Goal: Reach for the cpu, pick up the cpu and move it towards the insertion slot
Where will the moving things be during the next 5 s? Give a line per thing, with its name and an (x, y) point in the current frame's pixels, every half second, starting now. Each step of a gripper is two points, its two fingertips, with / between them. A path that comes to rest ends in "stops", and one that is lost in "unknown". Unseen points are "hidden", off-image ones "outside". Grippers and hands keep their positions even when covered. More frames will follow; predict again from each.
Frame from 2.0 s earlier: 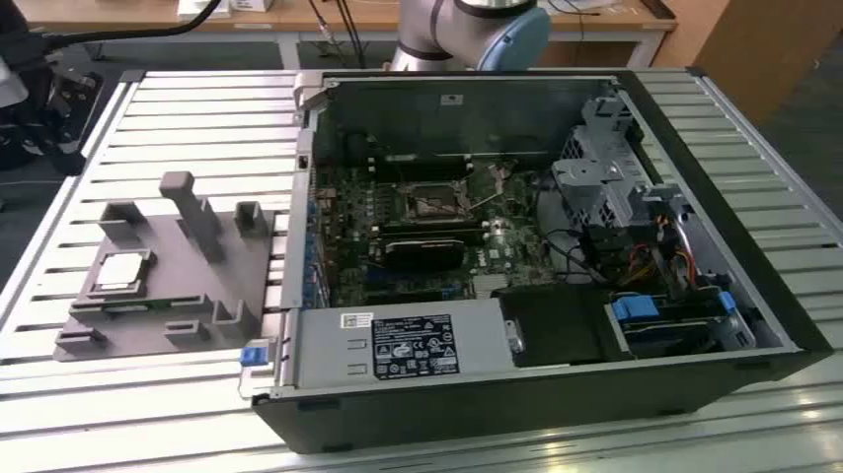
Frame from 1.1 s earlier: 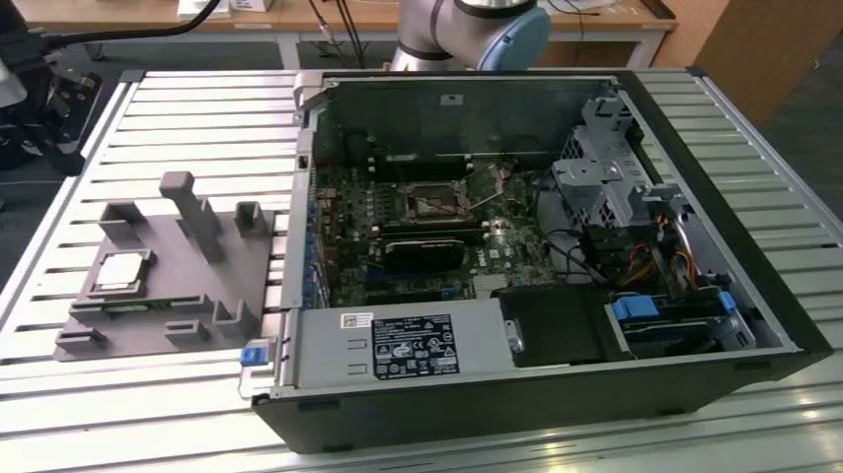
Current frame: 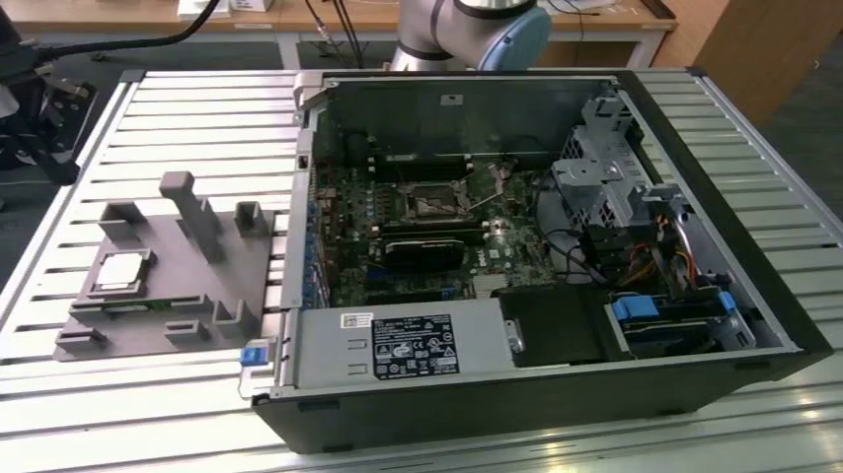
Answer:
gripper: (71, 178)/(69, 178) (83, 186)/(64, 187) (96, 192)/(57, 194) (107, 197)/(46, 201) (108, 206)/(40, 210) (111, 213)/(44, 217) (115, 219)/(49, 223) (119, 224)/(55, 228) (123, 230)/(60, 234) (127, 235)/(64, 239) (131, 241)/(69, 244)

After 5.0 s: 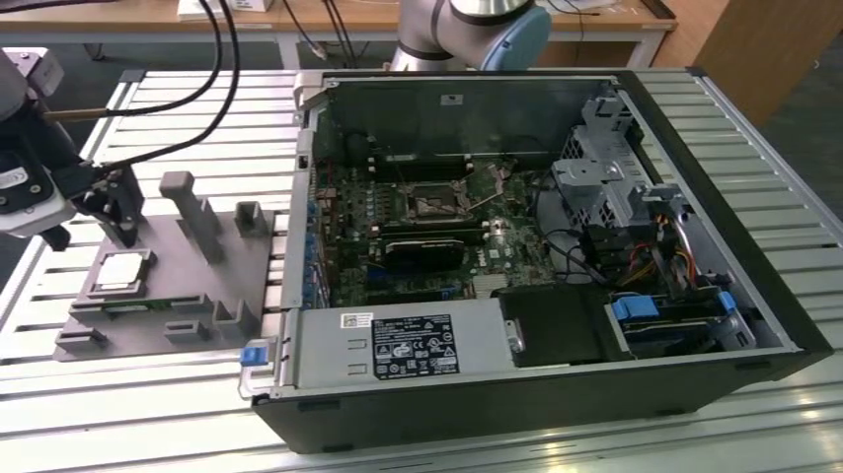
gripper: (131, 241)/(69, 244) (133, 246)/(73, 249) (136, 250)/(76, 253) (139, 253)/(80, 257) (142, 257)/(83, 261) (144, 261)/(86, 265) (147, 266)/(90, 269) stops

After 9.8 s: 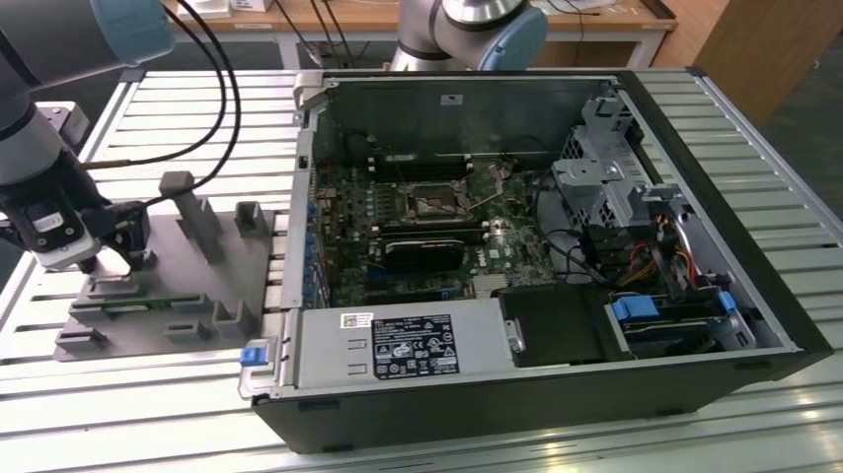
silver CPU chip: (113, 263) (111, 260) (109, 257) (106, 255) (104, 252) (102, 250) (100, 248) stops
gripper: (137, 265)/(97, 267) (136, 263)/(95, 266) (133, 261)/(92, 263) (131, 258)/(90, 260) (130, 256)/(88, 259) (127, 253)/(85, 256) (126, 252)/(84, 254) stops

